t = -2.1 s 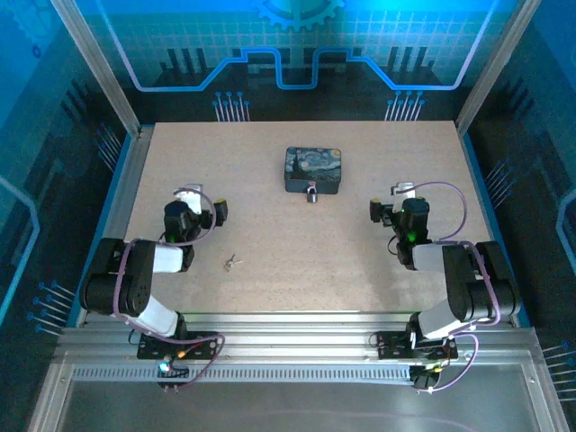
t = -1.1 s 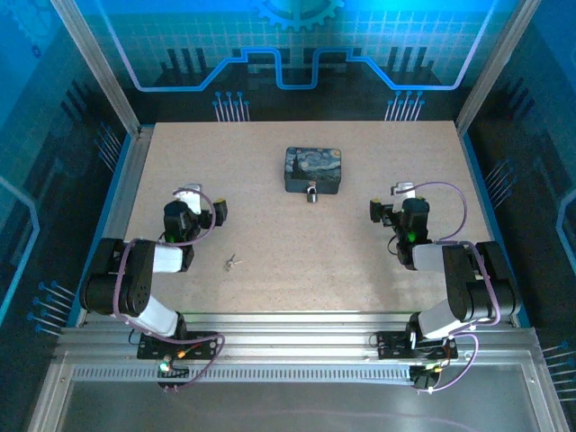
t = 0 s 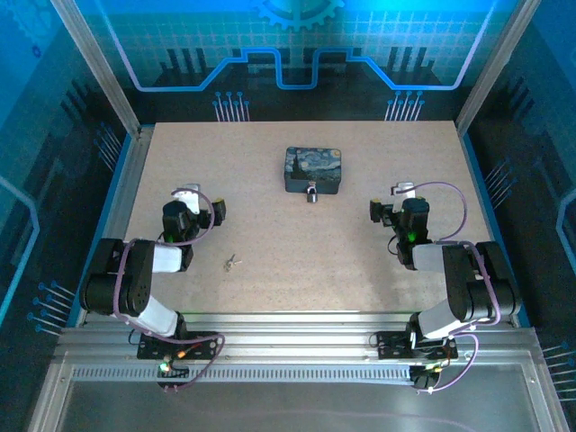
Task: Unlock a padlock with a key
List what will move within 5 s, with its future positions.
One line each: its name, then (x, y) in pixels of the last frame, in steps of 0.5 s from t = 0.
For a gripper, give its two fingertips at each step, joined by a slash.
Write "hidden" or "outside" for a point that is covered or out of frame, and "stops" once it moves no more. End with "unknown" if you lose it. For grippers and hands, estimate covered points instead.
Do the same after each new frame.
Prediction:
blue painted tin box: (312, 170) (312, 170) (312, 170) (312, 170) (312, 170) (310, 170) (307, 171) (299, 175) (287, 181) (275, 187) (266, 187)
small metal padlock: (311, 194) (311, 194) (311, 194) (311, 194) (311, 194) (311, 194) (311, 194) (307, 197) (301, 200) (294, 204) (283, 206)
robot's left gripper: (184, 197)/(214, 198) (168, 187)/(199, 181) (175, 203)/(204, 187) (212, 232)/(243, 227) (253, 178)/(282, 171) (266, 168)/(292, 162) (261, 176)/(287, 170) (243, 193)/(270, 188) (229, 206)/(257, 198) (240, 191)/(264, 184) (237, 189)/(255, 186)
robot's right gripper: (381, 196)/(412, 196) (382, 183)/(412, 182) (353, 204)/(376, 202) (342, 221)/(361, 220) (341, 226)/(360, 226) (329, 233)/(348, 233) (323, 229)/(343, 229) (327, 227)/(347, 227) (330, 228)/(350, 228) (330, 230)/(350, 230) (327, 234)/(347, 233)

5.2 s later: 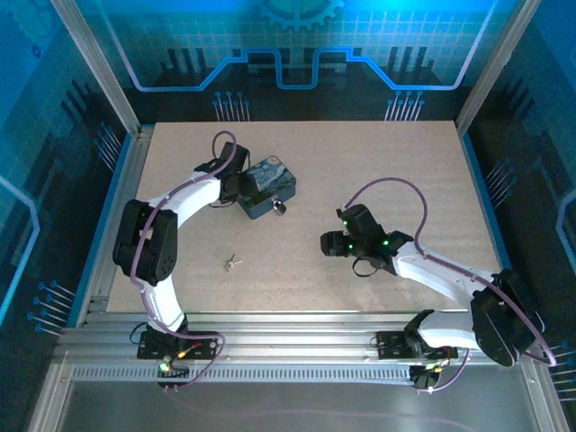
robot's left gripper: (228, 190)/(246, 186) (220, 197)/(245, 192) (214, 258)/(227, 256) (220, 262)/(230, 262) (220, 261)/(230, 261) (222, 260)/(232, 260) (226, 251)/(237, 252) (227, 251)/(237, 252) (225, 252)/(234, 253) (226, 255)/(234, 256) (232, 255)/(233, 255)
robot's right gripper: (326, 236)/(346, 235) (323, 235)/(343, 234) (320, 240)/(339, 238) (317, 242)/(336, 240) (317, 244)/(336, 242) (316, 244)/(336, 242) (313, 247)/(333, 245) stops

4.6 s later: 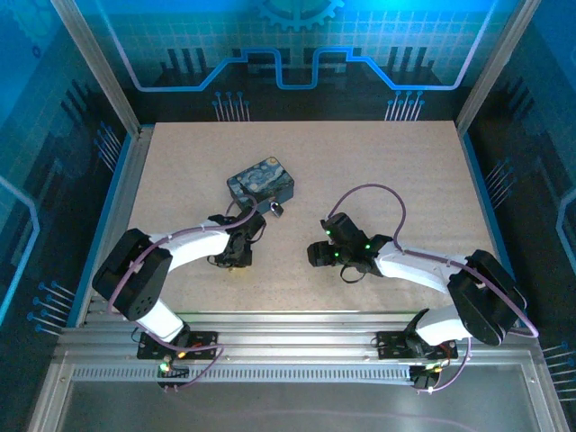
small silver keys on a ring: (234, 265) (238, 266) (257, 254) (276, 241) (285, 237) (286, 239) (289, 237) (301, 226) (309, 218) stops
robot's left gripper: (229, 256)/(234, 256) (234, 255)/(234, 255) (264, 237)/(264, 237) (285, 228)/(285, 228) (290, 229)/(290, 229) (288, 230)/(288, 230) (284, 228)/(293, 226) (277, 221)/(290, 217) (292, 229)/(300, 226) (296, 232)/(301, 230) (297, 231)/(301, 230)
robot's right gripper: (312, 248)/(331, 245) (312, 248)/(331, 245) (297, 243)/(306, 240) (290, 238)/(296, 234) (286, 236)/(293, 230) (285, 238)/(287, 236) (287, 235)/(288, 234) (301, 225)/(301, 225) (308, 215)/(309, 216) stops

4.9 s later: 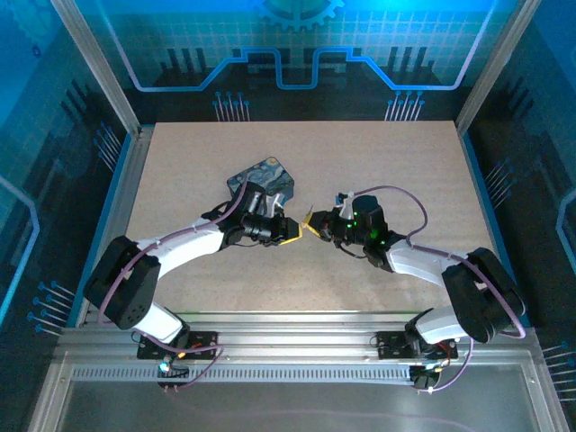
small silver keys on a ring: (306, 219) (309, 224) (312, 228) (314, 235) (314, 241) (314, 243) (313, 248) (317, 240) (316, 236) (315, 235) (317, 240)
robot's left gripper: (297, 231)/(301, 230) (300, 232)/(300, 232) (299, 236)/(299, 236) (307, 239)/(307, 239) (309, 244)/(309, 244) (310, 244)/(310, 244) (307, 240)/(309, 240) (305, 234)/(310, 235) (309, 230)/(313, 230) (310, 233)/(310, 233) (313, 238)/(313, 238)
robot's right gripper: (306, 217)/(306, 217) (306, 220)/(307, 221) (329, 217)/(338, 220) (318, 233)/(325, 231) (314, 234)/(318, 230) (314, 236)/(315, 235) (315, 238)/(315, 238) (318, 233)/(318, 233) (316, 225)/(316, 225) (316, 227)/(319, 228) (322, 224)/(326, 224)

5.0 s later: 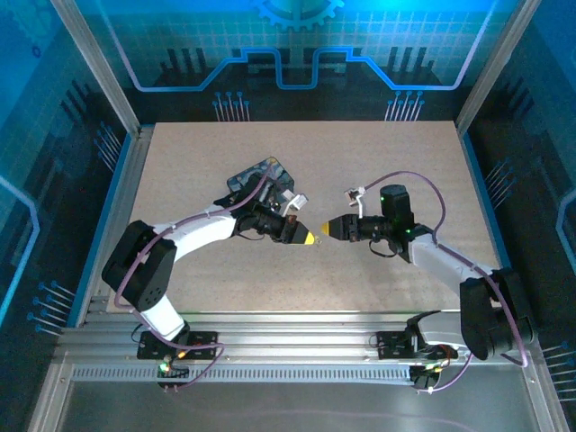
robot's left gripper: (313, 238)/(313, 238) (312, 239)/(312, 239) (313, 240)/(313, 240) (313, 239)/(313, 239) (314, 236)/(314, 236) (314, 236)/(314, 236) (306, 229)/(313, 230) (281, 213)/(295, 210) (265, 208)/(282, 200) stops
robot's right gripper: (322, 224)/(326, 224) (318, 231)/(321, 231) (316, 234)/(318, 234) (316, 233)/(316, 233) (316, 234)/(317, 233) (316, 234)/(316, 234) (317, 234)/(317, 234) (323, 227)/(323, 227) stops

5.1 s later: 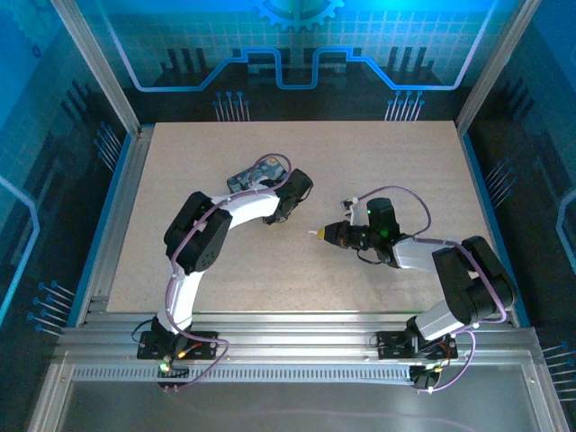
blue painted tin box: (259, 186) (258, 186) (268, 188) (273, 188) (273, 192) (272, 198) (271, 200) stops
small silver keys on a ring: (318, 234) (318, 236) (319, 237) (320, 230) (312, 222) (301, 214) (300, 213) stops
robot's left gripper: (266, 208)/(278, 200) (266, 209)/(273, 204) (275, 206)/(283, 203) (283, 200)/(289, 194) (283, 204)/(287, 196) (283, 205)/(287, 197) (282, 209)/(285, 200) stops
robot's right gripper: (320, 230)/(320, 230) (320, 233)/(320, 233) (321, 233)/(321, 233) (324, 226)/(324, 226) (319, 212)/(319, 212) (305, 209)/(305, 209) (305, 211)/(305, 211) (302, 207)/(302, 207) stops

